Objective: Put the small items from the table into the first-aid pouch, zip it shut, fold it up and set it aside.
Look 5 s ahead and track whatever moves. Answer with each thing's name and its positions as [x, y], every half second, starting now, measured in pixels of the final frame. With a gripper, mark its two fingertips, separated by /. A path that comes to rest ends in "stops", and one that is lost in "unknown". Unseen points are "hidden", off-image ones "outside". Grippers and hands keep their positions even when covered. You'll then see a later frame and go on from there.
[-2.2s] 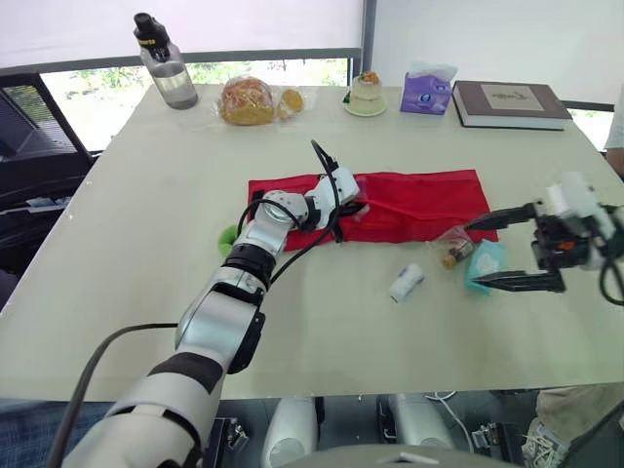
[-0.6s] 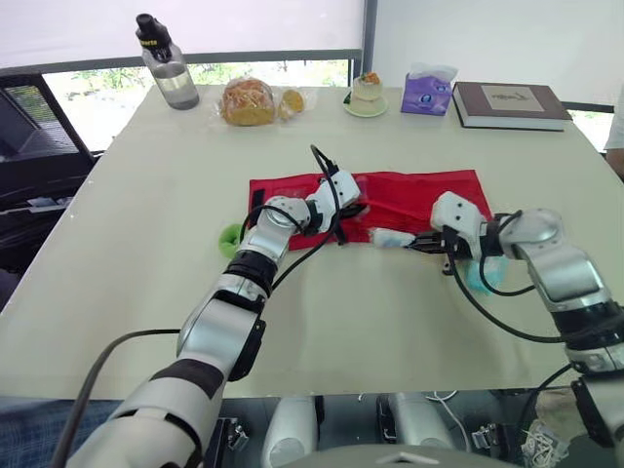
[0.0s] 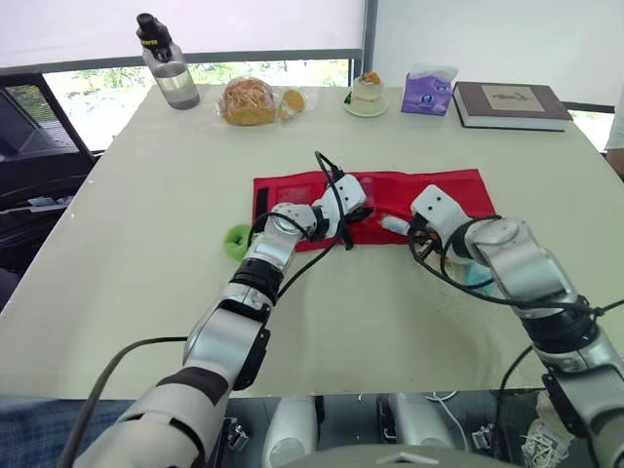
white gauze roll: [399, 226] [402, 219] [388, 208] [381, 200] [383, 197] stops
right gripper: [406, 225]/[403, 233] [408, 218]/[404, 226] [391, 210]/[387, 217] [380, 206]/[375, 212] [376, 207]/[371, 214] [391, 226]/[386, 231] [385, 214]/[380, 217] [407, 220]/[403, 224] [468, 232]/[462, 241] outside [538, 223]/[518, 267]

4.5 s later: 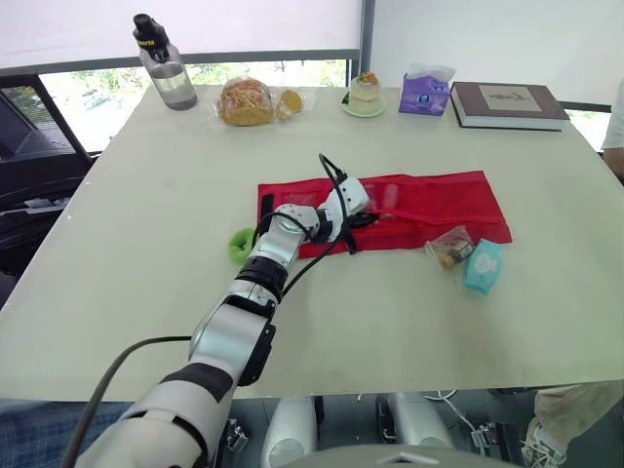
clear bag with small bottle: [453, 250] [453, 250] [453, 250] [453, 250] [448, 252] [444, 256] [447, 256] [437, 252] [409, 236] [407, 227] [402, 225]
right gripper: outside [538, 223]/[518, 267] [489, 218]/[469, 257] [460, 224]/[450, 264] [457, 242]/[454, 251] [445, 257]/[442, 266] [457, 235]/[442, 273] [437, 253]/[433, 261] [411, 235]/[406, 243] [402, 225]/[397, 232] [386, 217]/[383, 224]

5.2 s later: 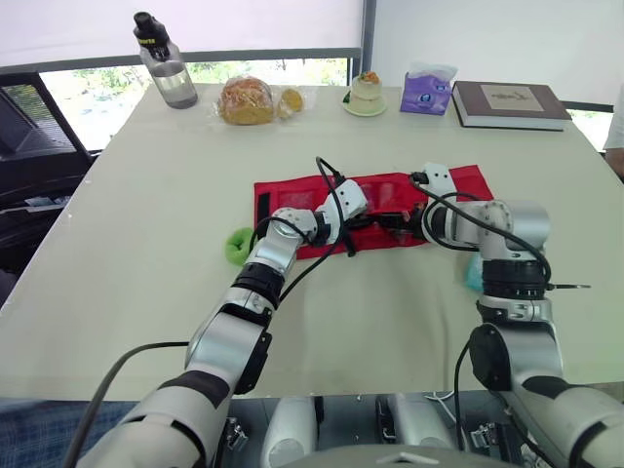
red first-aid pouch: [377, 211] [379, 212] [380, 212] [379, 211] [377, 210] [378, 213] [383, 214] [384, 212] [399, 206] [417, 199] [405, 206]
clear bag with small bottle: [400, 224] [398, 224] [399, 225] [395, 215] [392, 205] [395, 205] [400, 205] [400, 200] [406, 193] [413, 186] [402, 197]
green ring zipper pull: [241, 247] [241, 247] [241, 247] [240, 253] [241, 261] [246, 265] [251, 264] [251, 264] [257, 261] [265, 257] [249, 254]
left gripper: [377, 215]/[377, 219] [378, 215]/[378, 219] [378, 216]/[378, 220] [377, 215]/[377, 219] [377, 214]/[378, 218] [381, 215]/[382, 219] [386, 215]/[387, 219] [385, 215]/[386, 219] [388, 218]/[389, 222] [391, 220]/[392, 224] [374, 222]/[374, 226]
right gripper: [380, 214]/[377, 220] [410, 235]/[410, 242] [404, 236]/[401, 243] [397, 226]/[393, 233] [391, 215]/[387, 222] [391, 214]/[387, 220] [396, 213]/[391, 219] [400, 209]/[395, 215] [404, 210]/[399, 216] [408, 213]/[403, 217] [404, 234]/[399, 239]

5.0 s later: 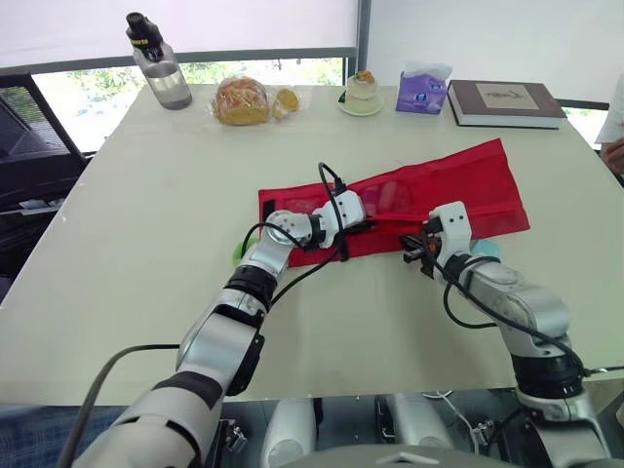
red first-aid pouch: [405, 206] [375, 201] [349, 198] [340, 202] [331, 207] [329, 207] [331, 207] [333, 208] [338, 208] [346, 210] [362, 214]
white gauze roll: [387, 196] [360, 192] [338, 189] hidden hidden [336, 188] [338, 188] [341, 189] [346, 190] [353, 192] [367, 197]
clear bag with small bottle: [402, 197] [374, 194] [351, 191] hidden hidden hidden hidden hidden hidden hidden hidden
light blue packet: [482, 268] [479, 266] [479, 265] [485, 267] [490, 269] [490, 269] [490, 269] [490, 269] [490, 264] [473, 255] [448, 232]
green ring zipper pull: [249, 254] [220, 245] [197, 237] [194, 236] [191, 235] [188, 236] [191, 236] [193, 235] [196, 234] [204, 234] [216, 233]
left gripper: [374, 222]/[374, 226] [342, 214]/[343, 218] [321, 205]/[323, 212] [342, 199]/[349, 217] [363, 192]/[375, 222] [401, 197]/[406, 225] [399, 205]/[400, 213] [406, 207]/[407, 211] [410, 209]/[411, 213] [419, 211]/[420, 215] [434, 216]/[434, 220]
right gripper: [404, 234]/[399, 239] [463, 224]/[446, 246] [512, 215]/[485, 252] [518, 209]/[489, 247] [525, 203]/[492, 242] [527, 206]/[488, 243] [533, 217]/[492, 247] [534, 242]/[489, 258] [507, 268]/[480, 274] [482, 267]/[472, 272] [453, 245]/[446, 250]

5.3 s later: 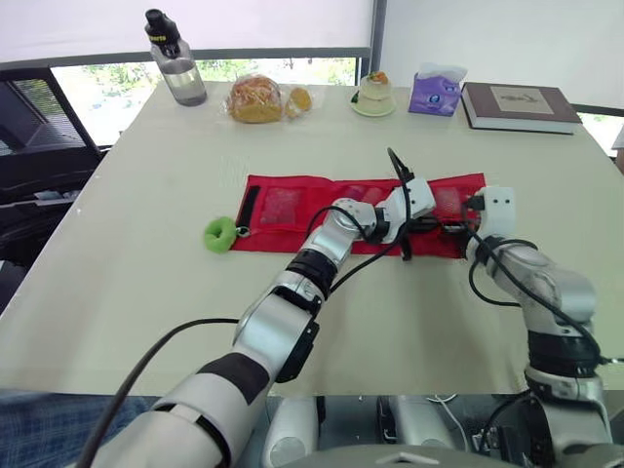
red first-aid pouch: [369, 216] [367, 219] [358, 219] [360, 220] [426, 231] [454, 235] [457, 236] [461, 238] [470, 241] stops
white gauze roll: [372, 199] [376, 199] hidden [373, 204] [430, 213] [453, 216] [456, 218] [460, 219] [470, 220] stops
clear bag with small bottle: hidden hidden hidden [388, 209] [446, 218] [469, 221] [471, 222] [476, 224] [487, 225] stops
light blue packet: [449, 208] [449, 208] [441, 208] [450, 209] [512, 217] [537, 221] [540, 222] [543, 223] [552, 221] [550, 221] [547, 220]
green ring zipper pull: [220, 234] [224, 240] [217, 245] [225, 247] [285, 256] [310, 259] [312, 259] [317, 262] [329, 271] stops
left gripper: [441, 220]/[441, 224] [447, 211]/[451, 222] [424, 189]/[441, 229] [328, 203]/[332, 249] [306, 202]/[317, 249] [269, 194]/[293, 221] [296, 214]/[311, 218] [339, 217]/[332, 222] [347, 230]/[340, 234] [345, 230]/[339, 233] [342, 231]/[337, 234]
right gripper: [449, 221]/[443, 227] [474, 234]/[447, 241] [505, 243]/[481, 245] [484, 242]/[479, 246] [547, 248]/[542, 252] [561, 228]/[530, 247] [504, 207]/[476, 244] [497, 211]/[469, 249] [487, 211]/[459, 251] [466, 211]/[439, 252] [453, 211]/[428, 253]

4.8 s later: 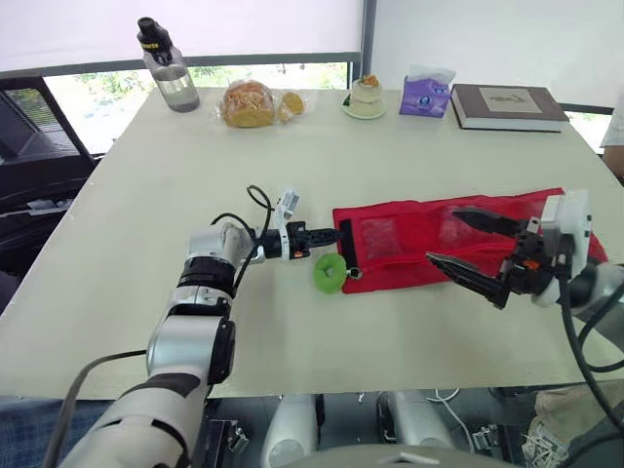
red first-aid pouch: [467, 240] [465, 239] [476, 244] [483, 246] [477, 240] [468, 232] [464, 229] [461, 228] [458, 226] [447, 228] [417, 227]
white gauze roll: [467, 220] [466, 220] [478, 227] [483, 230] [477, 223] [469, 214] [465, 212] [462, 211] [459, 210] [448, 207] [422, 208]
clear bag with small bottle: [484, 226] [482, 225] [493, 231] [498, 234] [492, 227] [483, 219] [479, 217] [477, 216] [474, 214] [464, 212] [437, 212]
light blue packet: [548, 220] [545, 220] hidden hidden hidden [545, 213] [542, 211] [538, 209] [534, 208] [524, 204] [499, 204]
green ring zipper pull: [330, 273] [328, 274] [338, 274] [343, 275] [344, 272] [343, 268] [348, 263] [354, 258] [360, 253] [416, 232] [482, 223]
left gripper: [345, 234]/[339, 237] [338, 226]/[333, 230] [357, 225]/[341, 238] [379, 234]/[368, 241] [380, 236]/[373, 240] [376, 236]/[371, 240] [373, 235]/[369, 239] [370, 235]/[366, 239] [368, 234]/[364, 238] [354, 240]/[350, 243] [324, 240]/[320, 243]
right gripper: [451, 212]/[425, 254] [456, 210]/[432, 253] [455, 211]/[431, 253] [454, 212]/[429, 253] [409, 223]/[390, 267] [352, 237]/[340, 283] [347, 245]/[339, 280] [356, 251]/[350, 272] [365, 257]/[361, 264] [416, 237]/[411, 242] [481, 226]/[477, 231]

